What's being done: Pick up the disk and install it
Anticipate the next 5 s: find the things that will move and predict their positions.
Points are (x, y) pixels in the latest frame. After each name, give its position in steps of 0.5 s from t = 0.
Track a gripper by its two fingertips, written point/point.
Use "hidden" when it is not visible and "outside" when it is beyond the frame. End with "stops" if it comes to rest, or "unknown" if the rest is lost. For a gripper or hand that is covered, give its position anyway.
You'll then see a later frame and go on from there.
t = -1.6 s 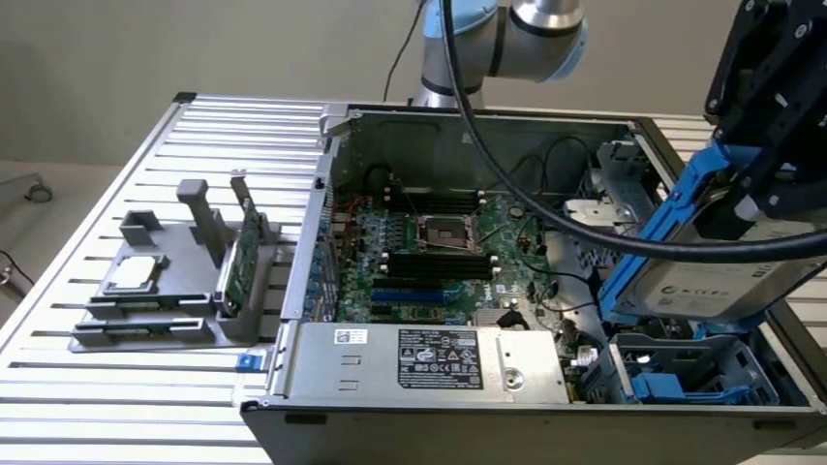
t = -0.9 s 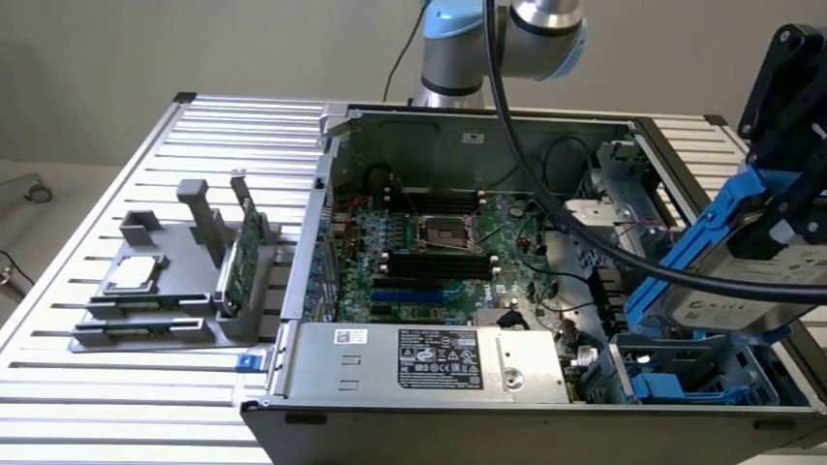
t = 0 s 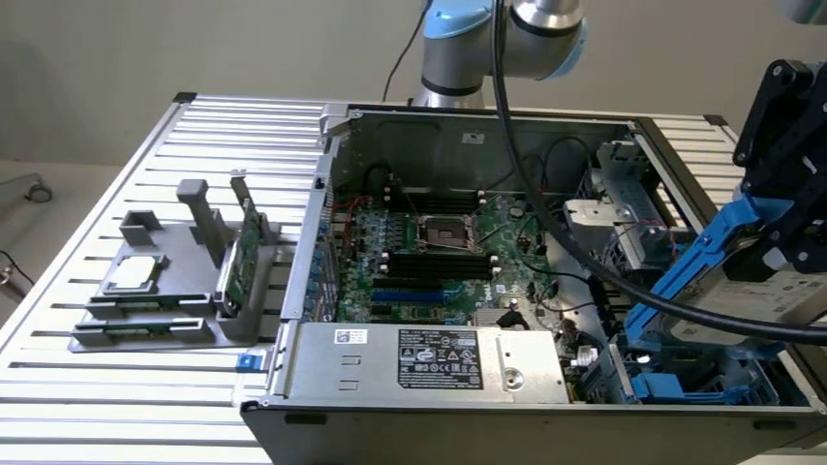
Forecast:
hard disk in blue caddy: (752, 285) (755, 292) (757, 297) (754, 298) (752, 298) (752, 300) (751, 302) (750, 305) (747, 309) (745, 313) (742, 316)
gripper: (729, 244)/(744, 274) (729, 252)/(743, 282) (734, 255)/(749, 285) (731, 257)/(746, 287) (731, 258)/(747, 289) (731, 260)/(748, 290) (731, 263)/(748, 294) (729, 267)/(746, 298) (727, 270)/(745, 301) (725, 274)/(744, 305) (723, 277)/(742, 308)

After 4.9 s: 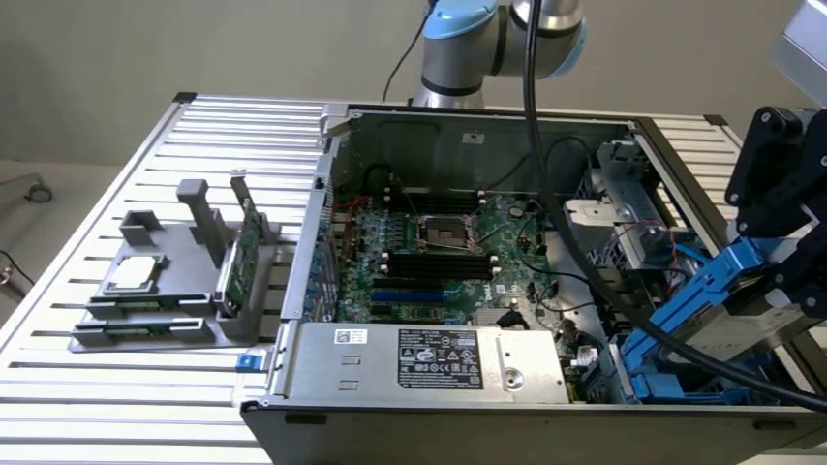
hard disk in blue caddy: (743, 315) (737, 319) (731, 322) (725, 326) (720, 329) (717, 331) (705, 340) (678, 362) (673, 373) (669, 380) (669, 380)
gripper: (724, 277)/(742, 308) (720, 280)/(738, 311) (715, 283)/(733, 313) (710, 286)/(727, 316) (705, 286)/(722, 316) (703, 286)/(719, 316) (703, 286)/(719, 316) (699, 277)/(725, 325) (698, 272)/(729, 329) (698, 272)/(728, 329) (696, 280)/(722, 330)

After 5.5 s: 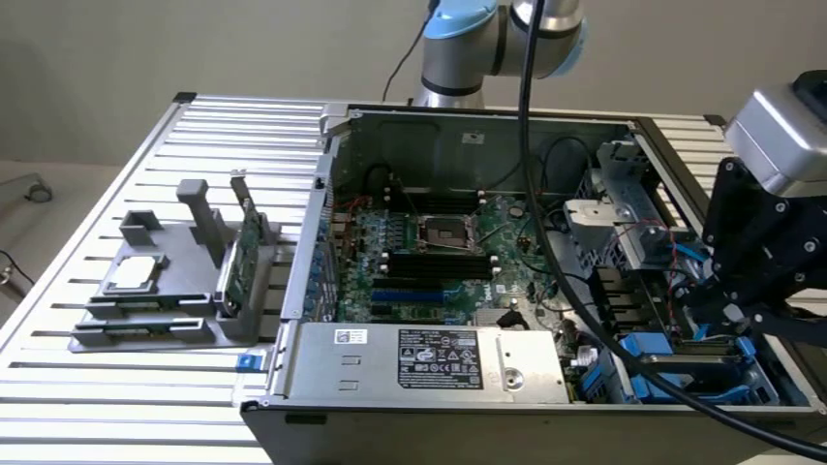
gripper: (699, 303)/(708, 321) (703, 318)/(703, 319) (703, 323)/(704, 323) (702, 326)/(703, 327) (699, 331)/(700, 332) (696, 337)/(696, 338) (690, 343)/(691, 343) (685, 348)/(685, 349) (680, 352)/(681, 353) stops

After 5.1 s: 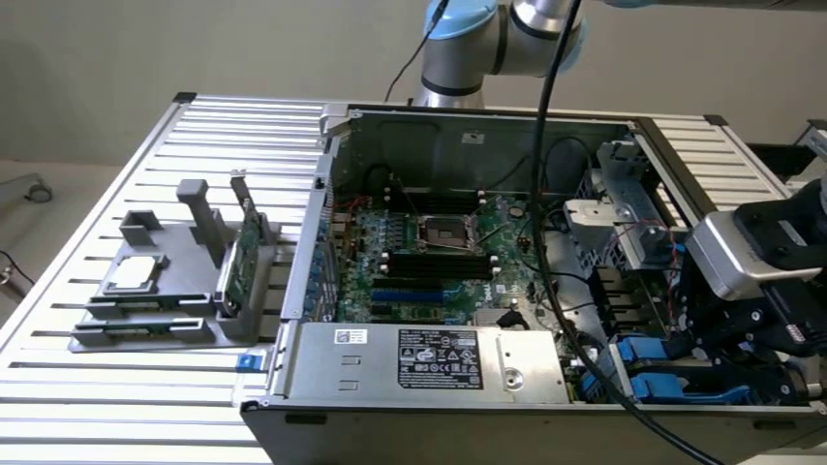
gripper: (680, 352)/(680, 353) (687, 345)/(687, 346) (700, 332)/(700, 333) (716, 316)/(716, 317) (725, 306)/(726, 307) stops

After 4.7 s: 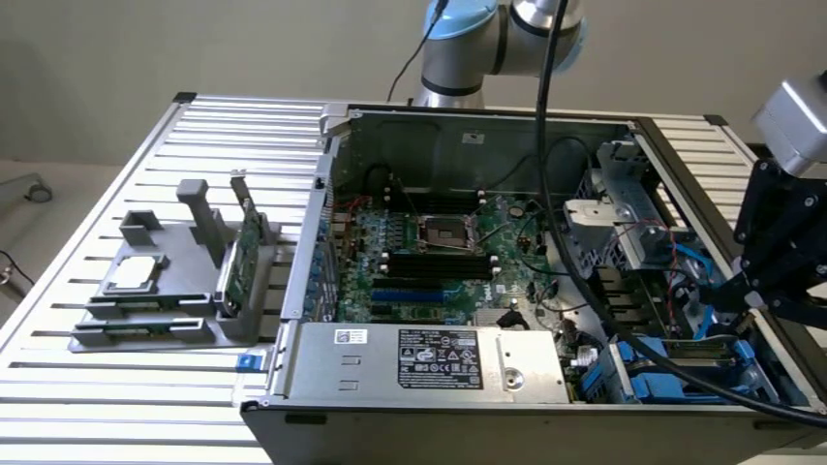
gripper: (728, 305)/(728, 306) (730, 305)/(730, 306) (729, 298)/(733, 315) (732, 294)/(735, 319) (735, 296)/(735, 320) (738, 297)/(736, 320) (741, 299)/(737, 321) (745, 301)/(737, 321) (748, 303)/(738, 322) (752, 306)/(739, 323) (755, 309)/(740, 324)

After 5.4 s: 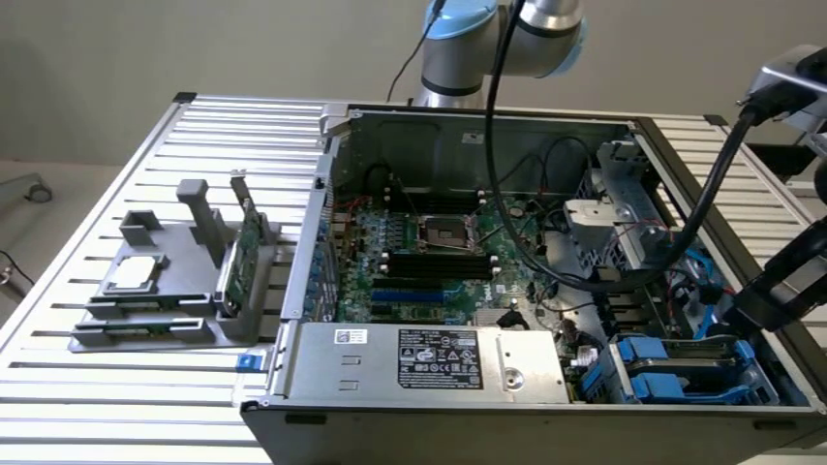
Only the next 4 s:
gripper: (758, 311)/(740, 325) (761, 315)/(741, 327) (764, 318)/(742, 328) (767, 322)/(743, 330) (770, 326)/(744, 331) (772, 330)/(744, 333) (775, 334)/(745, 334) (777, 338)/(746, 336) (778, 342)/(746, 338)

